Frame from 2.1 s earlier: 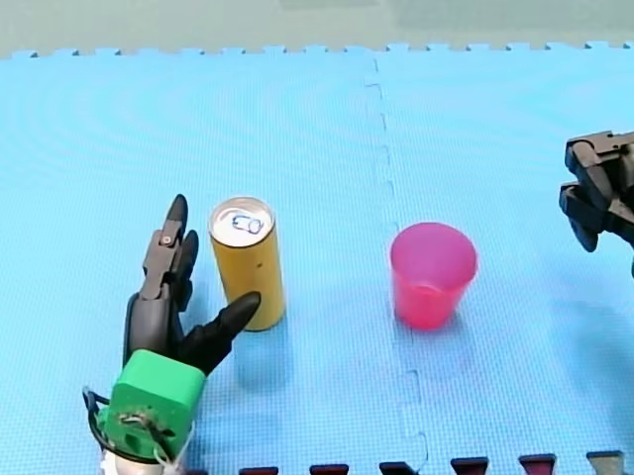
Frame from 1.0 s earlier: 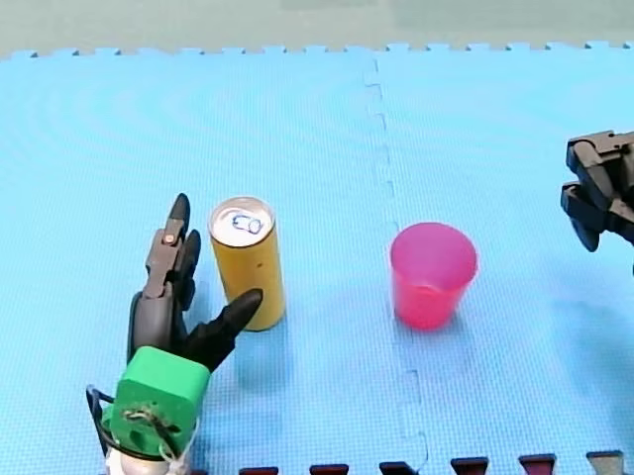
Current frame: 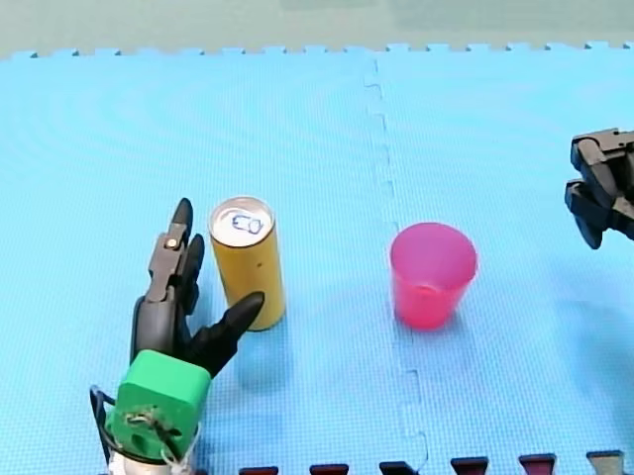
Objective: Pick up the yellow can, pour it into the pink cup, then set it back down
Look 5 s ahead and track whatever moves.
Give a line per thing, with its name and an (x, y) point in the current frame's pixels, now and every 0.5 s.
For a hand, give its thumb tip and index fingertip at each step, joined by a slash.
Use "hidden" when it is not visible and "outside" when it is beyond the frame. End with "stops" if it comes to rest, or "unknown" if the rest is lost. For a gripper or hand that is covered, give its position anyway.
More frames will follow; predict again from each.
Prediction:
left robot hand: (262, 296)/(185, 200) (262, 296)/(185, 202) (262, 292)/(187, 199) (263, 286)/(190, 196) (265, 285)/(195, 199) (266, 288)/(197, 205) (263, 282)/(196, 202) (260, 276)/(194, 196) (270, 278)/(190, 195) (281, 285)/(189, 195) (283, 287)/(191, 196)

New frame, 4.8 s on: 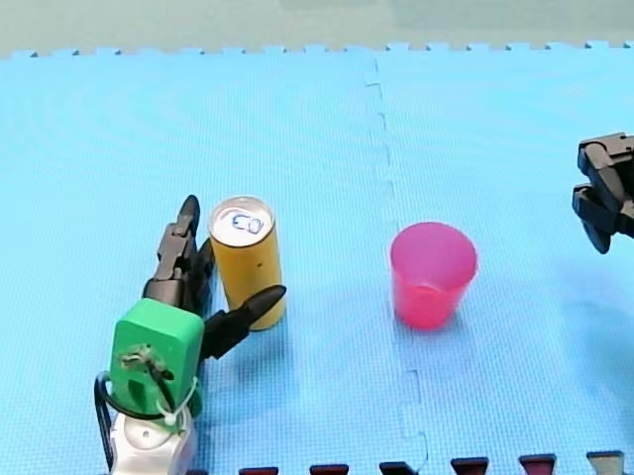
yellow can: (249, 264) (249, 264) (249, 264) (249, 264) (249, 264) (249, 264) (249, 264) (249, 264) (249, 259) (249, 249) (249, 244)
left robot hand: (283, 289)/(192, 197) (283, 284)/(190, 194) (280, 279)/(186, 190) (285, 282)/(198, 186) (286, 286)/(206, 187) (281, 282)/(205, 185) (281, 282)/(207, 185) (287, 285)/(219, 187) (291, 270)/(234, 183) (282, 248)/(238, 186) (275, 242)/(235, 190)

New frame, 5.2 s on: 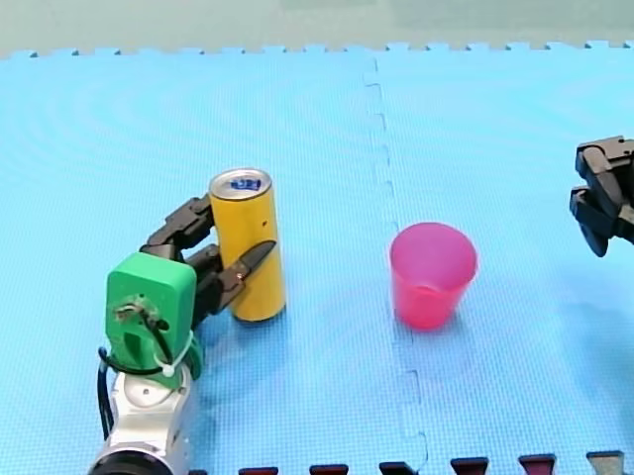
yellow can: (249, 244) (238, 232) (251, 210) (263, 189) (280, 164) (310, 133) (339, 124) (346, 140) (340, 149) (334, 164) (345, 168)
left robot hand: (274, 242)/(234, 190) (263, 230)/(220, 178) (279, 212)/(234, 154) (295, 199)/(248, 130) (316, 183)/(272, 99) (348, 161)/(313, 67) (371, 164)/(355, 63) (365, 187)/(378, 88) (353, 196)/(382, 102) (342, 208)/(384, 125) (350, 211)/(395, 129)
right robot hand: (600, 255)/(612, 216) (598, 252)/(611, 213) (591, 251)/(606, 211) (585, 251)/(602, 211) (582, 254)/(598, 214) (580, 256)/(596, 216) (580, 258)/(594, 218) stops

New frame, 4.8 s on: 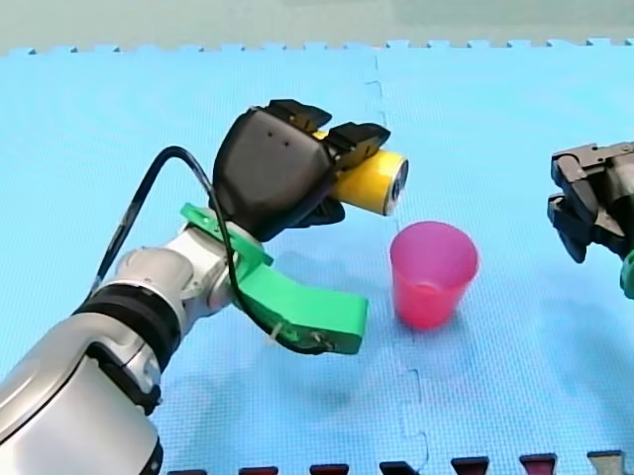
yellow can: (339, 170) (356, 164) (354, 158) (335, 171) (315, 184) (292, 200) (248, 217) (244, 234) (253, 247) (257, 253) (256, 255)
left robot hand: (344, 213)/(388, 133) (364, 207)/(408, 121) (366, 201)/(402, 110) (363, 211)/(357, 110) (352, 207)/(315, 118) (325, 211)/(273, 143) (279, 220)/(222, 168) (278, 238)/(222, 180) (289, 253)/(237, 189) (295, 258)/(242, 193) (296, 274)/(235, 203)
right robot hand: (580, 261)/(591, 222) (582, 261)/(589, 220) (582, 260)/(590, 220) (582, 259)/(591, 220) (587, 259)/(599, 219) (591, 259)/(604, 218) (600, 260)/(614, 218) (608, 258)/(623, 216) (615, 257)/(630, 214) (622, 256)/(632, 213) (625, 257)/(632, 213)

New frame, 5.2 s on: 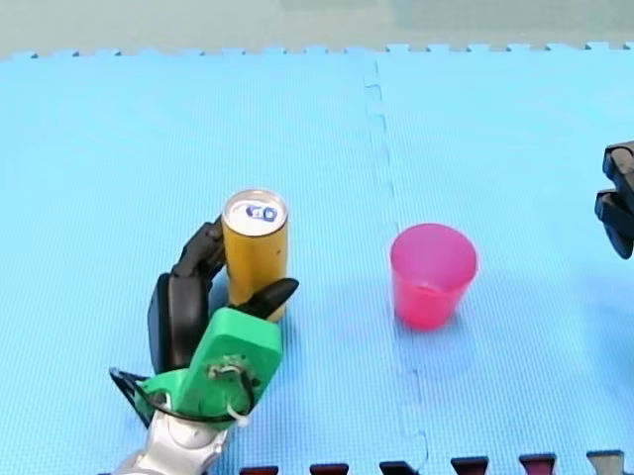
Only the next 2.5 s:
left robot hand: (296, 282)/(232, 207) (297, 291)/(218, 196) (293, 284)/(213, 189) (284, 279)/(192, 176) (265, 300)/(171, 194) (266, 312)/(176, 201)

